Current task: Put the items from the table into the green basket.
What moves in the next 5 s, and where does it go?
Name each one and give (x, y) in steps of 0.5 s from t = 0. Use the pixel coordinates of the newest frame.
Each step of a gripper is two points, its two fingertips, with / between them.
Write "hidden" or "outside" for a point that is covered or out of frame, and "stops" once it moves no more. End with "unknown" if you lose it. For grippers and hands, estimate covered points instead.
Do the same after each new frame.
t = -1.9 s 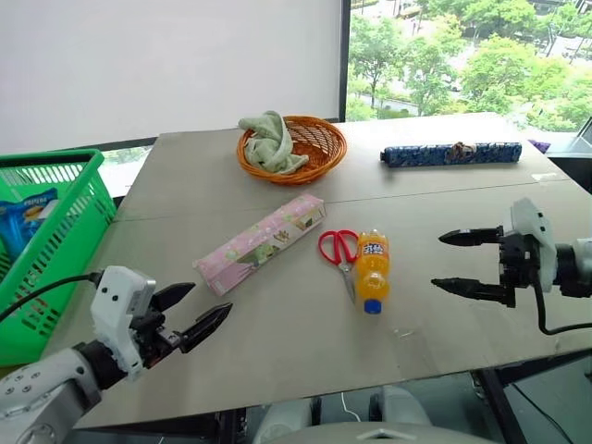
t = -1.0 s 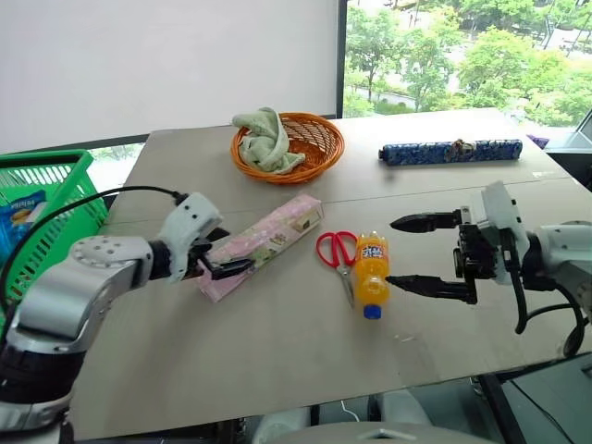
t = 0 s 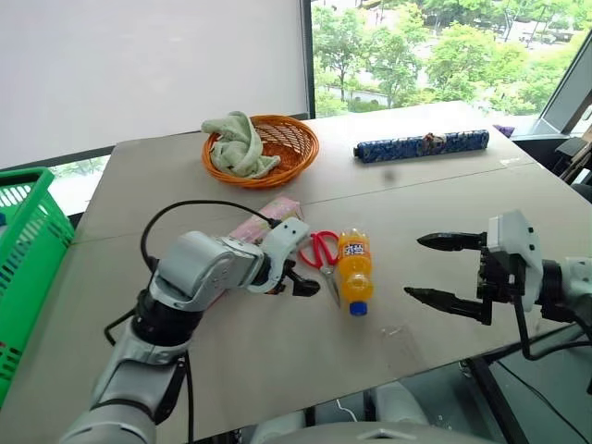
red-handled scissors: (323, 261) (332, 261) (326, 262) (327, 261) (328, 261) (322, 260) (297, 241) (297, 236) (310, 236) (318, 235) (247, 221)
orange soda bottle: (355, 270) (374, 267) (372, 267) (374, 267) (375, 266) (372, 266) (372, 265) (376, 264) (385, 265) (381, 265) (378, 268)
left gripper: (298, 264)/(320, 288) (326, 260)/(346, 281) (325, 275)/(325, 302) (337, 270)/(326, 290) (343, 265)/(333, 281) (336, 269)/(325, 290) (313, 249)/(304, 258) (297, 260)/(290, 269) (320, 253)/(313, 263) (314, 246)/(310, 254) (241, 241)/(237, 250)
right gripper: (416, 241)/(403, 289) (415, 241)/(403, 289) (414, 241)/(401, 290) (410, 238)/(398, 289) (410, 239)/(398, 290) (409, 240)/(396, 291) (407, 231)/(395, 282) (401, 225)/(391, 277) (402, 219)/(395, 269) (411, 227)/(401, 274) (404, 221)/(394, 266)

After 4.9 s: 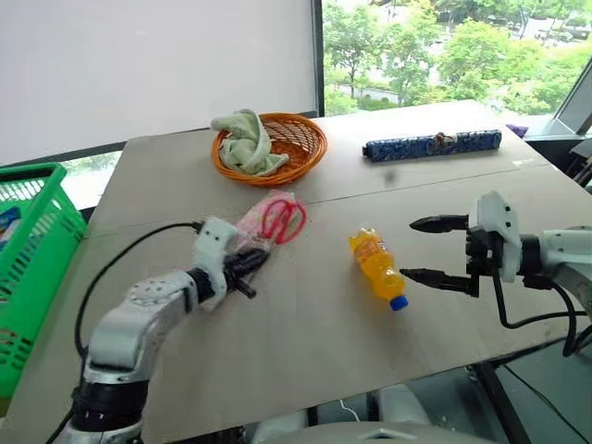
red-handled scissors: (276, 231) (131, 182) (135, 217) (138, 238) hidden (132, 244) (140, 236) (147, 230) (139, 235) (122, 247) (104, 258)
long pink package: (234, 248) (241, 248) (242, 247) (240, 248) (235, 248) (234, 237) hidden (9, 231) (4, 239) hidden hidden
orange soda bottle: (377, 267) (381, 268) (382, 268) (380, 268) (376, 267) (376, 267) (381, 269) (388, 271) (382, 270) (371, 267) (360, 265)
left gripper: (267, 252)/(263, 260) (133, 201)/(136, 209) (185, 213)/(204, 228) (224, 227)/(250, 246) (234, 238)/(252, 252) (233, 236)/(241, 241) outside outside (300, 230)/(309, 265) (335, 228)/(330, 269) (359, 241)/(344, 275)
right gripper: (409, 226)/(399, 270) (387, 203)/(376, 252) (388, 213)/(379, 260) (388, 217)/(379, 265) (387, 215)/(378, 265) (382, 210)/(373, 262) (302, 153)/(286, 206) (272, 136)/(255, 190) (358, 177)/(346, 226) (425, 215)/(413, 260) (445, 232)/(433, 277)

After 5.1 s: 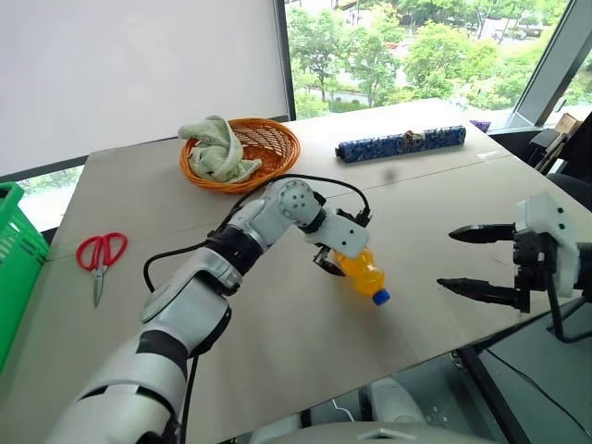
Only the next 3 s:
red-handled scissors: (100, 261) (77, 279) (74, 281) (106, 256) (150, 231) (145, 228) (143, 227)
orange soda bottle: (358, 265) (351, 262) (344, 258) (290, 237) (181, 166) hidden (0, 233)
left gripper: (363, 244)/(345, 276) (360, 251)/(345, 279) (354, 249)/(340, 275) (299, 226)/(302, 249) (172, 162)/(201, 168) outside outside
right gripper: (449, 235)/(437, 280) (461, 197)/(460, 240) (438, 203)/(444, 248) (390, 180)/(390, 227) (326, 122)/(315, 174) (290, 95)/(281, 156) (276, 92)/(266, 159)

